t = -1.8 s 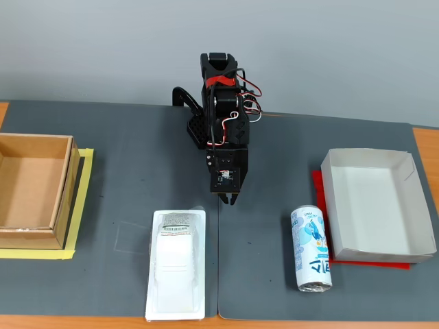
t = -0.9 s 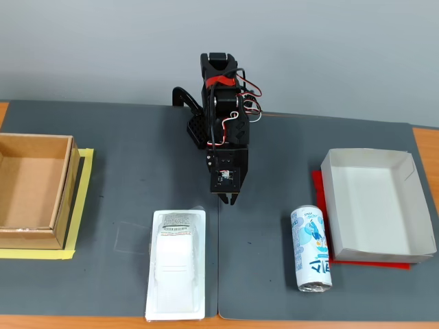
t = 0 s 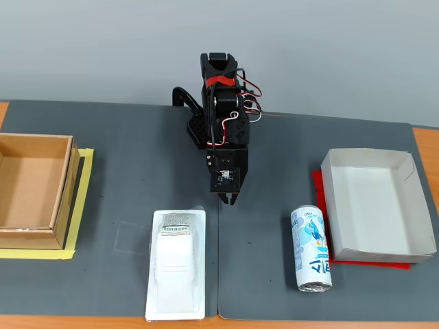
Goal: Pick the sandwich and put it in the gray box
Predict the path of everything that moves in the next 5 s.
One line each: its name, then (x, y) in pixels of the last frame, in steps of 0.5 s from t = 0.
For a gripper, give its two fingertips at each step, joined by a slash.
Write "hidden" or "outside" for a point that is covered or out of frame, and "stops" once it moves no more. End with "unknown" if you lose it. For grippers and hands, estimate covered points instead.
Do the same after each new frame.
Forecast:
gripper: (228, 205)/(228, 205) (228, 205)/(228, 205) (228, 205)/(228, 205) (228, 205)/(228, 205) (229, 202)/(229, 202) (229, 199)/(229, 199) (216, 209)/(216, 209) (185, 219)/(185, 219) (182, 228)/(181, 228) (183, 238)/(174, 237) (201, 241)/(165, 241)

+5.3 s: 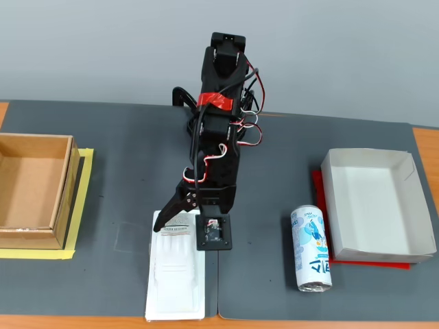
white packaged sandwich: (176, 264) (176, 264) (175, 264) (175, 265) (180, 266) (188, 268) (220, 266) (292, 246) (365, 209) (398, 195) (412, 199)
gripper: (205, 238)/(168, 240) (204, 241)/(168, 244) (194, 248)/(159, 250) (191, 248)/(160, 250) (187, 248)/(179, 249) (188, 248)/(180, 248) (221, 242)/(213, 243) (286, 220)/(278, 222) (359, 180)/(353, 185) (400, 167)/(396, 173) (422, 173)/(419, 179)

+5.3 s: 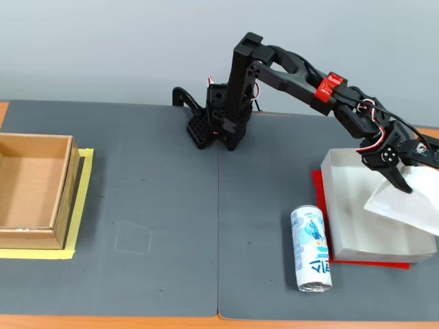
white packaged sandwich: (420, 202) (416, 207) (402, 222) stops
gripper: (417, 181)/(415, 187) (415, 184)/(413, 189) (416, 184)/(411, 194) (413, 193)/(408, 202) (399, 209)/(399, 210) (300, 229)/(299, 229) (246, 214)/(246, 214) (227, 205)/(226, 205) (222, 203)/(222, 203) stops

